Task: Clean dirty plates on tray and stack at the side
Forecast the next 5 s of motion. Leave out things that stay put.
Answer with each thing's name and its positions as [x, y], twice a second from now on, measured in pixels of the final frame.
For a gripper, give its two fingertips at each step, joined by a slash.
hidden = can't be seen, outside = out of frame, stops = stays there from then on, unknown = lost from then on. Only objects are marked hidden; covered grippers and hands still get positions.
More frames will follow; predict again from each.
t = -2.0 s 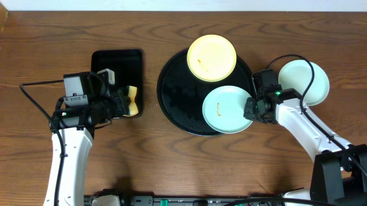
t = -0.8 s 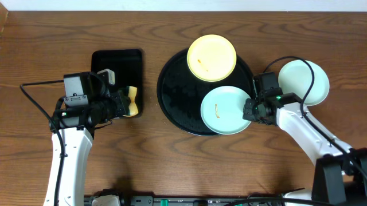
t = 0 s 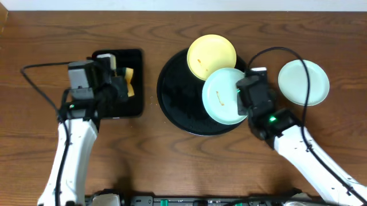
pale green plate: [227, 96] [227, 103] [227, 108] stops
yellow and green sponge: [127, 82] [153, 81] [179, 83] [199, 95] [218, 108] [229, 111] [227, 113] [226, 112] stops
robot's left gripper: [123, 81]/[125, 81] [131, 76]/[133, 76] [182, 80]/[183, 81] [213, 103]/[214, 104] [217, 105]/[218, 106] [227, 109]/[228, 109] [227, 111]/[227, 112] [225, 110]/[226, 110] stops
robot's right gripper: [254, 93]/[254, 93] [255, 94]/[255, 94] [251, 116]/[251, 116] [250, 115]/[250, 115] [252, 110]/[252, 110] stops

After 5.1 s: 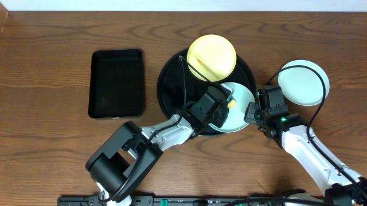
pale green plate: [229, 107] [230, 107] [230, 107] [229, 108] [228, 109] [227, 110] [239, 87] [222, 74] [220, 68] [256, 70] [300, 73]
yellow and green sponge: [227, 109] [222, 104] [222, 102] [217, 97] [204, 86] [191, 76] [136, 89] [126, 95] stops
robot's left gripper: [225, 106]/[226, 107] [220, 100]/[221, 100] [220, 97]/[221, 98] [222, 93]/[222, 94] [227, 81]/[228, 82] [184, 67]/[185, 68] [125, 89]/[126, 89] [124, 93]/[125, 92] stops
robot's right gripper: [253, 111]/[253, 111] [253, 111]/[253, 111] [253, 111]/[253, 111] [254, 111]/[254, 111] [253, 112]/[253, 112] [253, 111]/[253, 111] [269, 83]/[269, 83] [238, 73]/[238, 73] [234, 69]/[234, 69] [305, 64]/[305, 64] [338, 82]/[338, 82]

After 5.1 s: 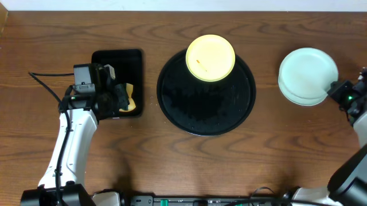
pale green plate: [309, 73] [302, 81] stops
yellow plate: [210, 58] [210, 58] [210, 58] [210, 58] [209, 59] [211, 60] [230, 75] [240, 92] [238, 96] [237, 94] [236, 91]
robot's right gripper: [333, 83]/[334, 84] [320, 79]/[327, 87] [271, 36]/[290, 33] [219, 42]/[235, 32] [221, 44]/[227, 40] [225, 44]/[225, 44] [267, 61]/[267, 61] [264, 93]/[264, 93] [263, 90]/[271, 92] [261, 96]/[265, 97] [259, 95]/[259, 95]

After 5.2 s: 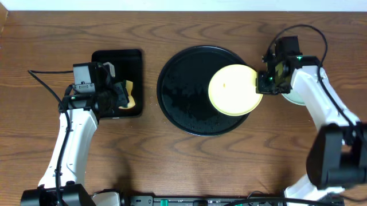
yellow plate: [235, 90] [231, 92] [231, 96] [229, 103] stops
yellow and green sponge: [127, 94] [129, 89] [152, 79] [198, 91] [216, 103] [219, 105] [221, 104] [221, 102] [224, 99] [223, 96] [223, 94]
robot's left gripper: [125, 92]/[126, 92] [124, 90]/[125, 90] [143, 71]/[144, 72] [209, 91]/[210, 92] [217, 102]/[218, 102] [219, 103]/[220, 103] [223, 104]/[223, 105] [222, 100]/[223, 101] [225, 97]/[226, 97] [222, 93]/[223, 93] [223, 91]/[224, 91]
robot's right gripper: [261, 88]/[261, 88] [258, 88]/[258, 88] [258, 94]/[258, 94] [253, 108]/[253, 108] stops

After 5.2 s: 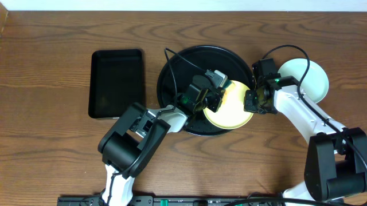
yellow plate: [228, 104] [228, 104] [228, 104] [228, 104] [227, 104] [233, 86] [224, 78] [224, 73] [263, 69] [284, 75] [301, 80]
yellow and green sponge: [223, 93] [231, 81] [197, 48] [123, 68] [114, 86] stops
robot's left gripper: [224, 89]/[225, 90] [231, 77]/[231, 78] [188, 45]/[190, 45] [121, 67]/[122, 67] [111, 77]/[130, 73] stops
robot's right gripper: [253, 107]/[253, 107] [253, 107]/[253, 107] [253, 107]/[253, 107] [253, 107]/[253, 107] [253, 105]/[253, 105] [263, 79]/[263, 79] [244, 75]/[244, 75] [236, 74]/[236, 74] [309, 74]/[309, 74] [332, 87]/[332, 87] [313, 84]/[323, 93]

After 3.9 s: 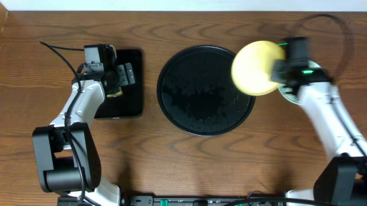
yellow plate: [259, 68] [280, 74] [301, 80] stops
robot's right gripper: [287, 71]/[287, 71] [335, 85]/[335, 85] [318, 83]/[327, 93] [258, 76]/[281, 75] [230, 84]/[251, 75] [235, 72]/[260, 60] [299, 106]/[356, 86] [284, 115]/[331, 109] [263, 119]/[296, 111] [269, 118]/[302, 116] [269, 117]/[301, 116]

